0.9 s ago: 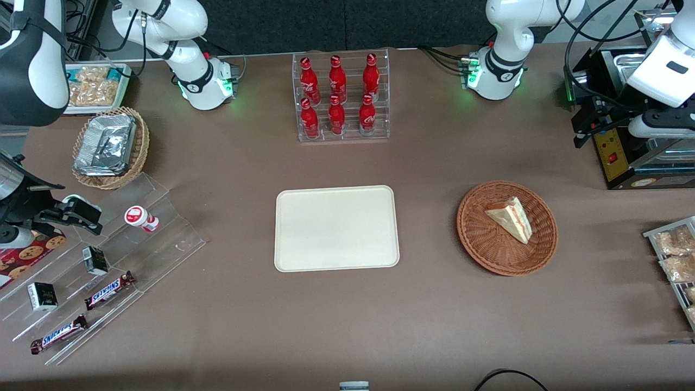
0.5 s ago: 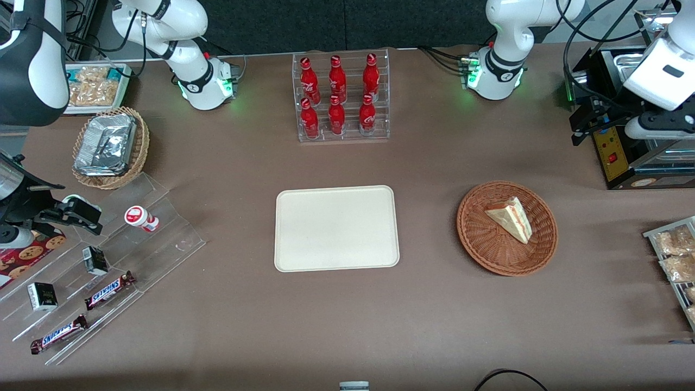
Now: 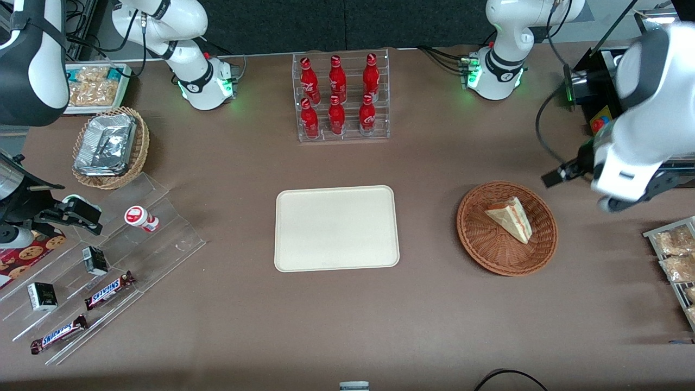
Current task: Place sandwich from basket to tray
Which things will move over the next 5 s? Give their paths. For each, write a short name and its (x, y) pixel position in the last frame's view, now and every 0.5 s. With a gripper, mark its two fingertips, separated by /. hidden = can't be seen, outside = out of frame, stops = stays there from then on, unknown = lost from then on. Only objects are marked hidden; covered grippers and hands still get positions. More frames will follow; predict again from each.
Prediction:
triangular sandwich: (511, 218) (511, 218) (511, 218) (511, 218) (511, 218) (515, 217) (473, 219) (420, 220) (368, 222) (346, 225) (339, 228)
gripper: (547, 181)/(583, 164) (520, 213)/(547, 193) (510, 216)/(532, 196) (511, 219)/(531, 199) (504, 223)/(522, 204) (508, 221)/(515, 214) (500, 208)/(506, 204) (421, 202)/(428, 201) (361, 209)/(367, 210) (336, 214)/(342, 215) (339, 221)/(344, 221)

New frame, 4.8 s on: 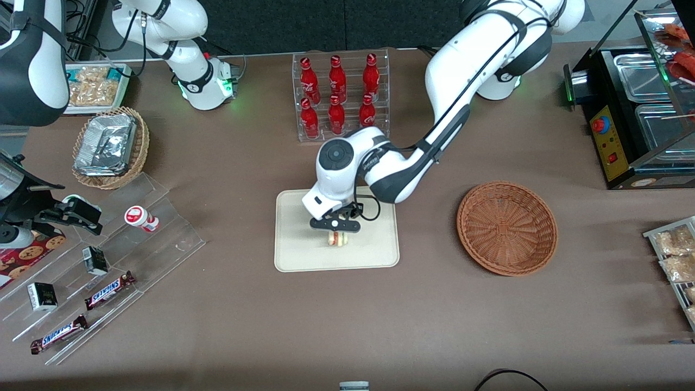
gripper: (336, 218)/(342, 219) (340, 221)/(345, 222) (336, 220)/(344, 220) (330, 232)/(358, 233) (355, 248)/(388, 244) (415, 252)/(447, 246) (477, 232)/(511, 230) (530, 200)/(568, 197) (565, 167)/(609, 161) stops

